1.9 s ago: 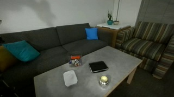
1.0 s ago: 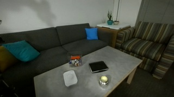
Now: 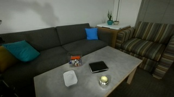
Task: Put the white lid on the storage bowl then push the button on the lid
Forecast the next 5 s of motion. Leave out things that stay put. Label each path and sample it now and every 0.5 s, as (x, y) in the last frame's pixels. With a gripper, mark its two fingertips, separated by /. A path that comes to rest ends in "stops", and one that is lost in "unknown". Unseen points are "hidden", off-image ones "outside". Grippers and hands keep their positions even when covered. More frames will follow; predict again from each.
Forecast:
gripper: outside (46, 5)/(38, 2) (40, 17)/(33, 13) (42, 18)/(33, 14) (49, 33)/(39, 30) (51, 50)/(39, 46) (51, 49)/(40, 45) (56, 54)/(47, 49) (63, 65)/(55, 59) stops

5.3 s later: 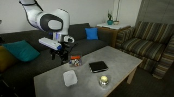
white lid: (70, 78) (70, 78) (70, 78) (70, 78) (70, 78) (70, 78) (71, 78) (71, 78) (71, 78) (71, 77) (73, 74)
gripper: (63, 64)/(54, 59) (68, 66)/(59, 63) (72, 71)/(64, 67) (72, 75)/(64, 71) (72, 75)/(65, 71) (73, 78)/(66, 74) (74, 78)/(68, 74) (73, 77)/(70, 74) (72, 77)/(70, 74) (74, 77)/(71, 74) (76, 71)/(72, 69)

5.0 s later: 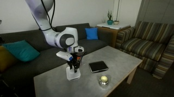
white lid: (73, 74) (73, 73) (75, 72) (84, 66) (88, 60) (88, 60) (90, 56) (88, 46) (83, 41) (78, 44) (77, 47)
gripper: (76, 71)/(72, 69) (75, 70)/(71, 69) (78, 70)/(73, 69) (88, 62)/(82, 63) (90, 57)/(85, 59) (90, 57)/(85, 59) (91, 54)/(86, 56) (91, 43)/(87, 45) (84, 36)/(80, 39) (80, 42)/(76, 44) (79, 45)/(76, 47)

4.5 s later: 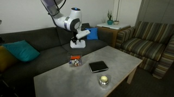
white lid: (78, 44) (77, 47) (77, 46) (74, 48) (74, 50) (74, 52) (75, 53) (75, 54) stops
gripper: (80, 42)/(76, 44) (79, 45)/(75, 46) (79, 44)/(76, 46) (76, 45)/(72, 47) (75, 47)/(71, 48) (77, 50)/(73, 51) (76, 51)/(73, 53) (76, 52)/(72, 53) (78, 52)/(74, 54) (78, 52)/(74, 54) (80, 49)/(74, 52)

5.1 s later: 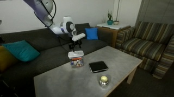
gripper: (80, 48)/(75, 52) (80, 47)/(75, 51) (78, 48)/(76, 49) (77, 51)/(77, 51) (77, 52)/(77, 52) (77, 52)/(77, 52) (76, 51)/(76, 51) (76, 51)/(76, 51) (76, 53)/(76, 53) stops

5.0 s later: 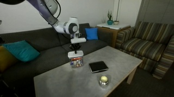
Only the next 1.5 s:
gripper: (76, 53)/(76, 53) (77, 49)/(77, 49) (78, 47)/(76, 48) (80, 45)/(74, 47)

